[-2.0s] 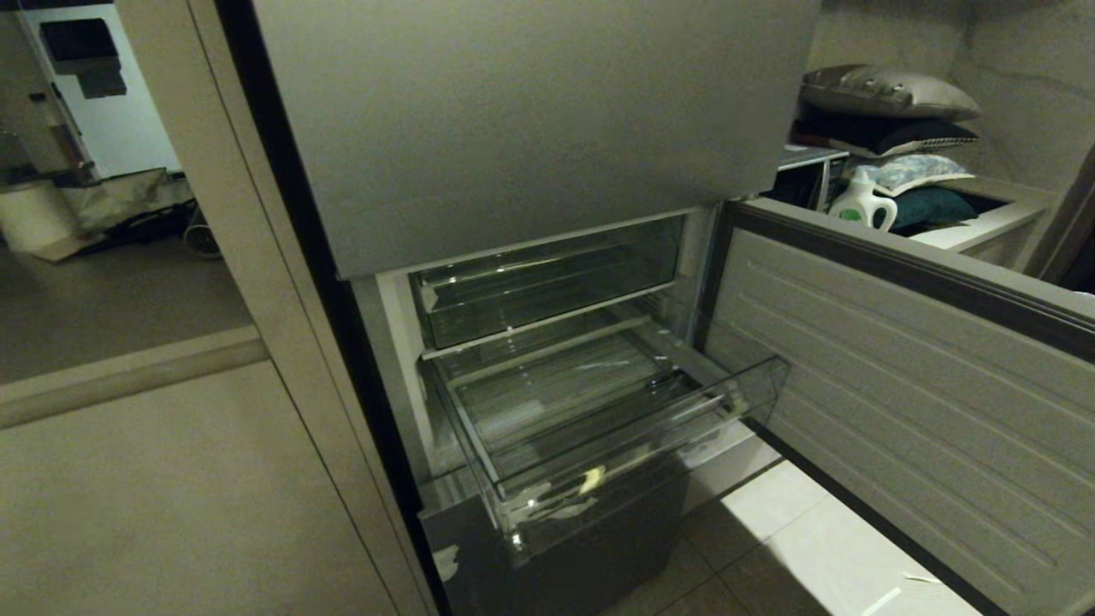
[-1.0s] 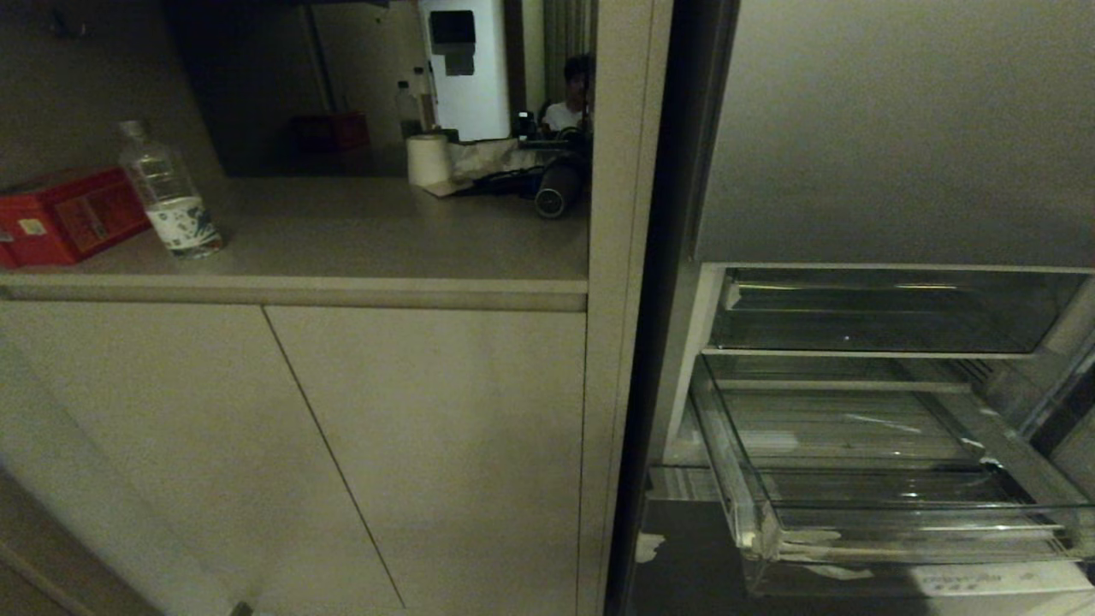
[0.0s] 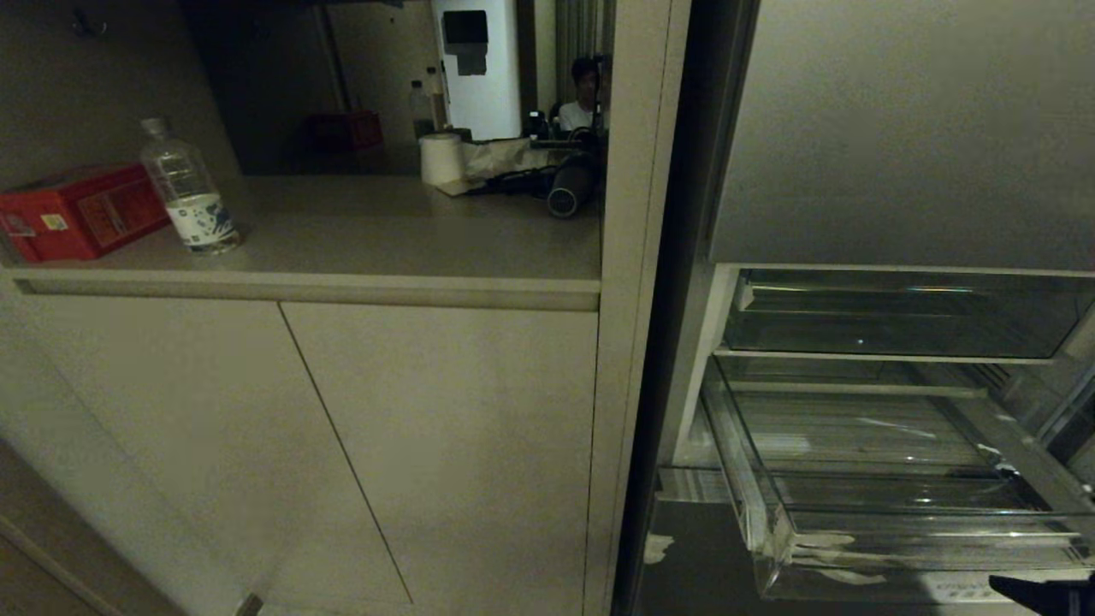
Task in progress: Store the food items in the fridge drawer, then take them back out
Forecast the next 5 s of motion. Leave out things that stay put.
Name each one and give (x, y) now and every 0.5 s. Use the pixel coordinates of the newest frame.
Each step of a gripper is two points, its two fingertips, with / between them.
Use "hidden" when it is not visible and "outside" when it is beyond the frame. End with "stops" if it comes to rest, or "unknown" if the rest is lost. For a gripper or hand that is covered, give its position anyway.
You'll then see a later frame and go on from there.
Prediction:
clear plastic fridge drawer: (910, 477) (895, 450) (879, 423) (864, 397) (864, 397) (864, 397) (824, 386) (673, 363) (545, 361) (496, 364) (496, 364)
silver fridge door: hidden hidden hidden (1074, 479) (1074, 479) (1074, 479) (1057, 455) (982, 403) (917, 397) (871, 382) (871, 382)
black robot gripper: (989, 583)/(992, 577) (929, 520)/(933, 513) (870, 456)/(873, 449) (815, 397)/(819, 390) (831, 398)/(835, 392) (904, 445)/(908, 439) (965, 494)/(969, 487) (981, 508)/(986, 499) (992, 525)/(998, 517) (1023, 546)/(1028, 537) outside

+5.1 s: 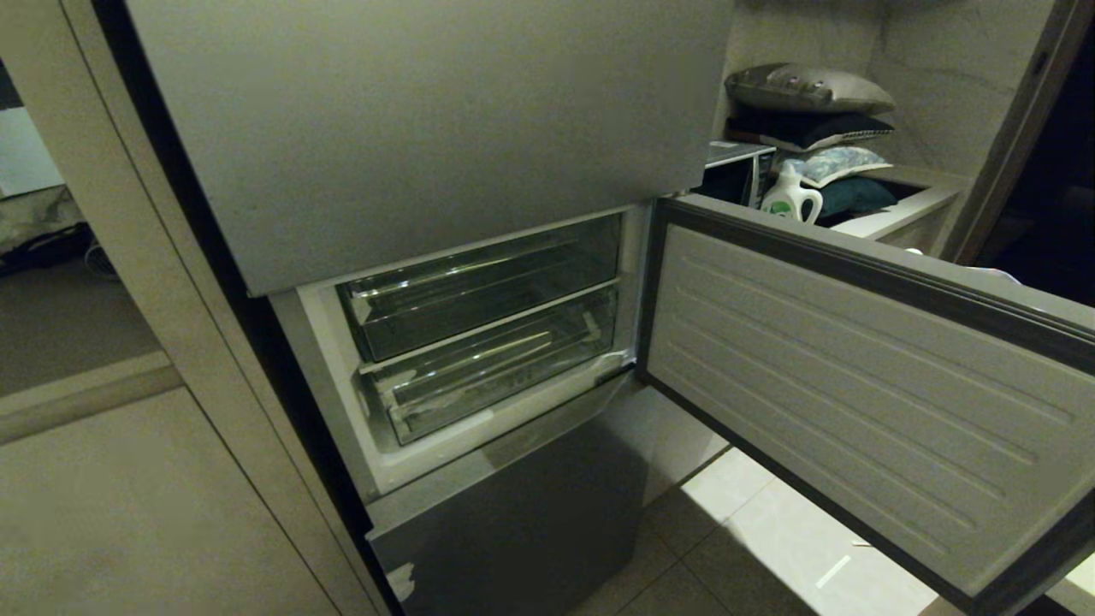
clear plastic fridge drawer: (496, 364) (496, 364) (496, 364) (496, 364) (496, 364) (497, 360) (504, 339) (512, 316) stops
silver fridge door: (871, 382) (871, 382) (871, 382) (871, 382) (871, 382) (869, 377) (857, 354) (840, 327) stops

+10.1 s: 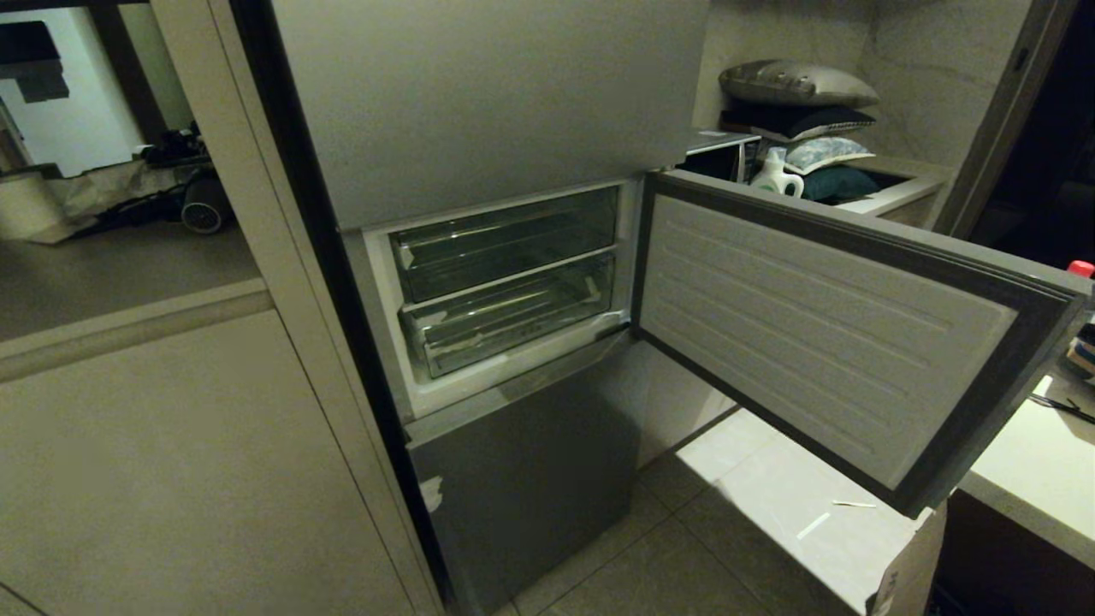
silver fridge door: (843, 325) (842, 332) (837, 338) (833, 341) (833, 341) (833, 341) (833, 341) (827, 345) (796, 357) (737, 365) (662, 365)
black robot gripper: outside outside outside outside outside outside outside (980, 329)/(983, 322) (904, 324)/(908, 317) (806, 325)/(809, 319) (715, 326)/(718, 319)

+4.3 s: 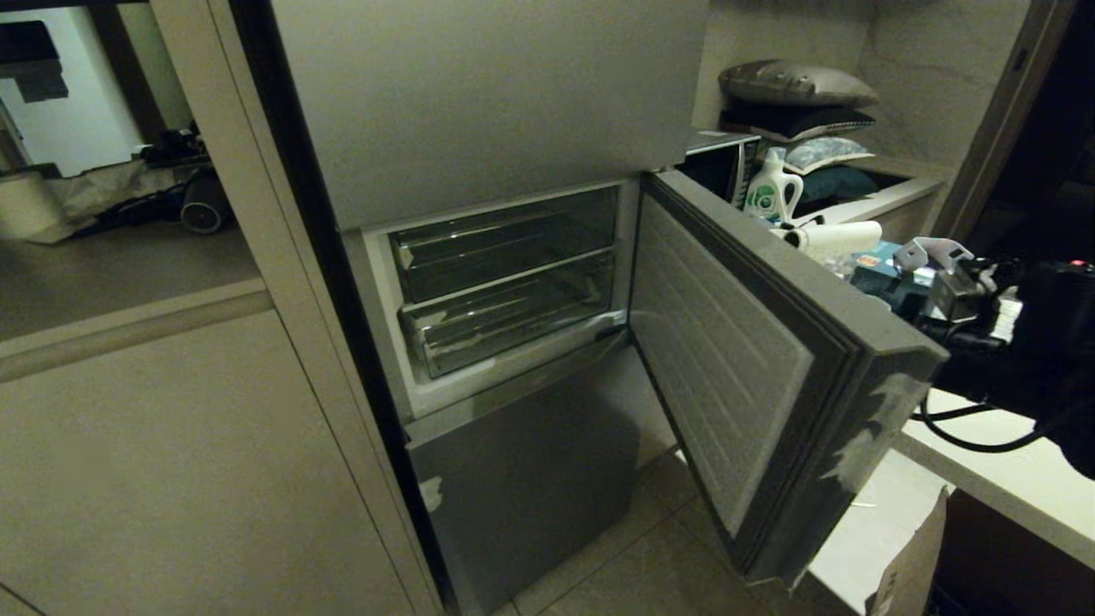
silver fridge door: (772, 364) (697, 365) (621, 366) (573, 366) (576, 367) (574, 368) (552, 366) (531, 364) (520, 349) (506, 333) (505, 332)
black robot gripper: (849, 325)/(852, 318) (757, 326)/(760, 319) (666, 326)/(669, 320) (601, 324)/(603, 318) (589, 317)/(591, 310) (576, 311)/(580, 304) (567, 307)/(570, 300) (556, 302)/(559, 295) (525, 282)/(529, 275) (525, 286)/(529, 279) (545, 292)/(548, 283)

